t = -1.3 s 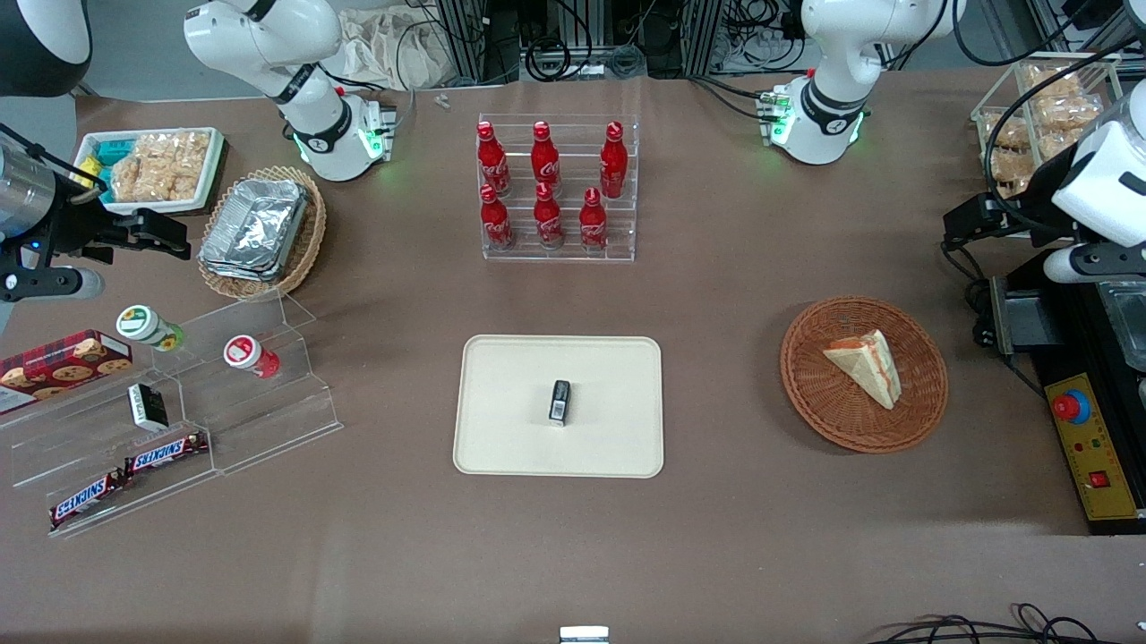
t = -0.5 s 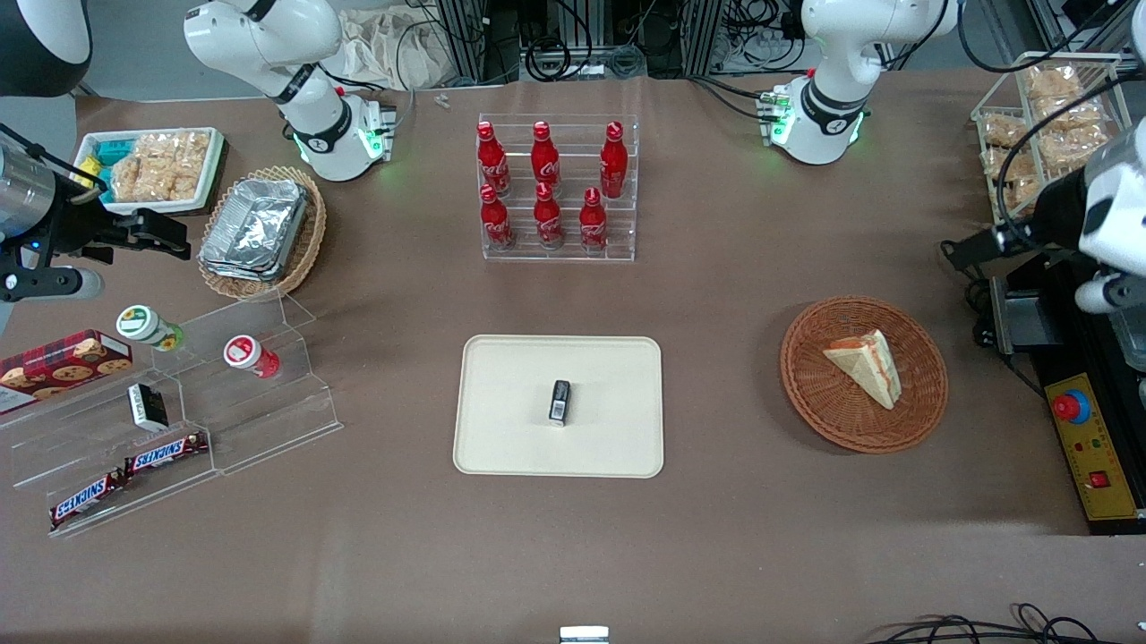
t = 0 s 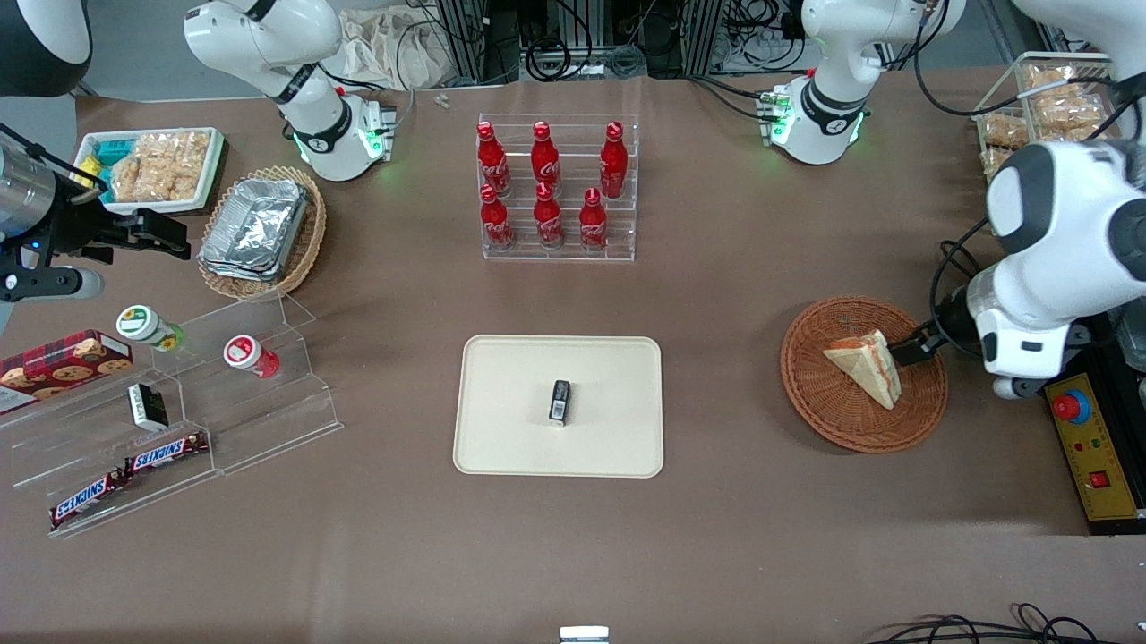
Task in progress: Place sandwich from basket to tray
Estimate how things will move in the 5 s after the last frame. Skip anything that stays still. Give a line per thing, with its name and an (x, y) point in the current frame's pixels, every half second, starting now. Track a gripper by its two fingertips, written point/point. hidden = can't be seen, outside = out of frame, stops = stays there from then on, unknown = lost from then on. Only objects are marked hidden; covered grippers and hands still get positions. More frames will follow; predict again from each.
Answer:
triangular wrapped sandwich: (867, 365) (867, 365) (867, 365) (868, 342) (870, 318) hidden hidden hidden hidden hidden (639, 395)
gripper: (901, 360)/(941, 323) (872, 377)/(904, 344) (863, 381)/(882, 360) (909, 353)/(918, 344) (833, 322)/(846, 320) (677, 353)/(689, 354) (641, 396)/(652, 397) (626, 397)/(654, 399) (618, 407)/(669, 407) (704, 392)/(764, 387) (838, 353)/(905, 347)

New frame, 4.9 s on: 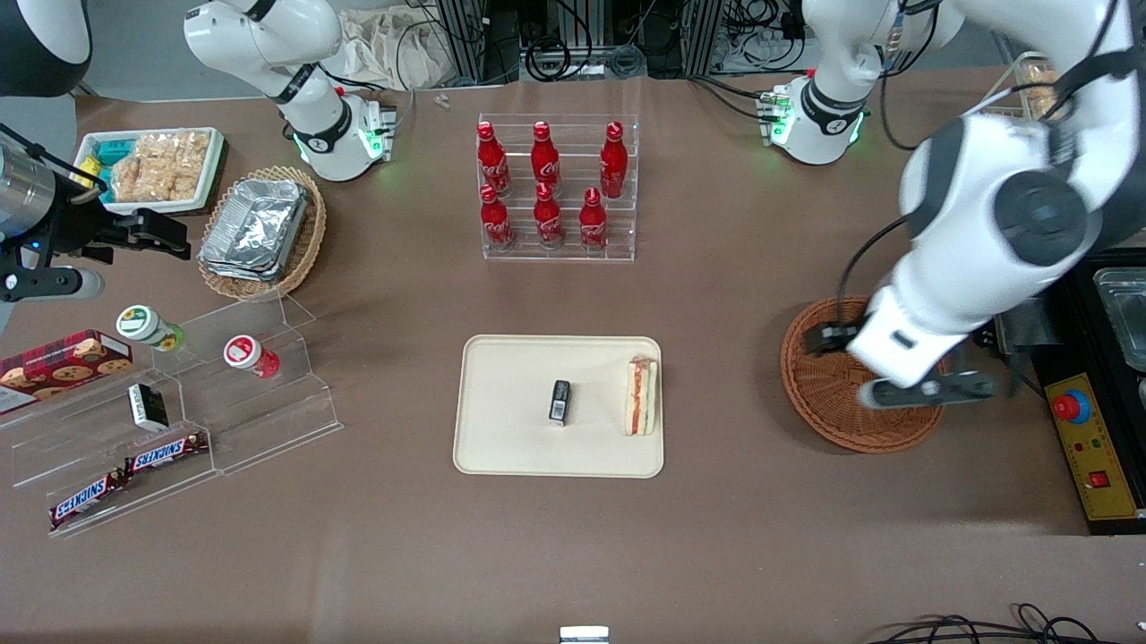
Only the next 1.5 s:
gripper: (818, 362)/(885, 356) (957, 283)/(1031, 278) (989, 246)/(1063, 239) (969, 248)/(1043, 241)

